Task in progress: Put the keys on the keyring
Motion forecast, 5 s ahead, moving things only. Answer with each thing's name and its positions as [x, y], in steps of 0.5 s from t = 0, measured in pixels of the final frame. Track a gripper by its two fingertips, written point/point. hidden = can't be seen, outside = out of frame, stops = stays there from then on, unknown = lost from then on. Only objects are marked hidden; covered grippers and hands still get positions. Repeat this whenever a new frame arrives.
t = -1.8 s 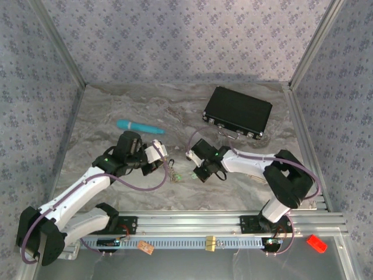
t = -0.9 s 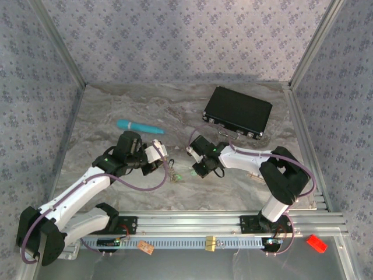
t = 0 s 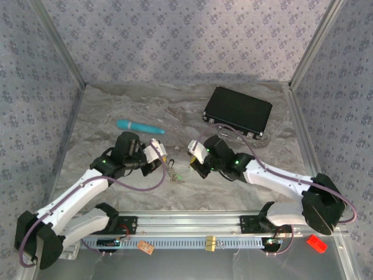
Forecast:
key with light green tag: [191, 167] [182, 163] [173, 164] [169, 163] [168, 163] [168, 163] [170, 164] [172, 164] [175, 164] stops
robot's left gripper: [165, 159]/[165, 159] [165, 163]/[165, 163] [166, 164]/[166, 164] [167, 164]/[167, 164] [166, 165]/[166, 165] [166, 164]/[166, 164] [166, 164]/[166, 164] [169, 163]/[169, 163] [173, 165]/[173, 165] [174, 166]/[174, 166] [173, 163]/[173, 167]
robot's right gripper: [191, 163]/[191, 163] [183, 161]/[183, 160] [172, 165]/[172, 164] [169, 163]/[169, 163] [168, 163]/[168, 163] [168, 162]/[168, 162] [170, 163]/[170, 162] [179, 162]/[181, 156] [179, 169]/[179, 164] [176, 169]/[176, 165] [176, 167]/[176, 167]

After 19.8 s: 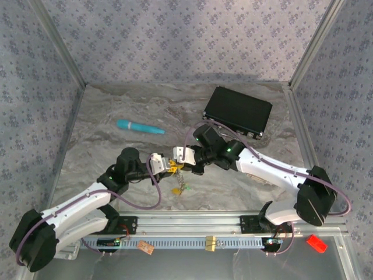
robot's right gripper: [179, 166]/[179, 166] [182, 166]/[182, 161] [180, 164]/[180, 164] [180, 167]/[180, 167] [180, 167]/[180, 167] [185, 166]/[185, 161] [181, 167]/[182, 161] [181, 166]/[181, 166] [180, 167]/[180, 167] [183, 168]/[183, 163] [183, 165]/[183, 165]

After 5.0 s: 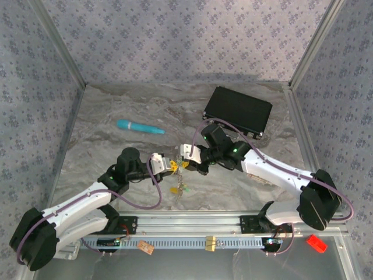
large keyring with keys: [180, 175] [180, 174] [181, 173] [181, 173] [177, 174] [181, 173] [184, 171] [186, 171] [182, 172] [179, 173] [183, 174]
key with light green tag: [180, 160] [179, 161] [178, 161] [178, 162] [177, 186] [184, 182] [192, 178] [199, 174] hidden hidden hidden
robot's left gripper: [177, 166]/[177, 166] [178, 165]/[178, 165] [178, 165]/[178, 165] [178, 165]/[178, 165] [178, 164]/[178, 164] [178, 164]/[178, 164] [178, 162]/[179, 164] [155, 140]/[167, 155] [119, 134]/[139, 139] [116, 138]/[135, 140] [115, 139]/[134, 140]
robot's right gripper: [183, 165]/[183, 165] [182, 166]/[182, 164] [181, 166]/[181, 162] [184, 168]/[184, 162] [180, 172]/[181, 164] [182, 165]/[182, 165] [186, 163]/[186, 163] [180, 161]/[180, 161] [161, 162]/[161, 162] [196, 161]/[196, 161] [218, 172]/[218, 166]

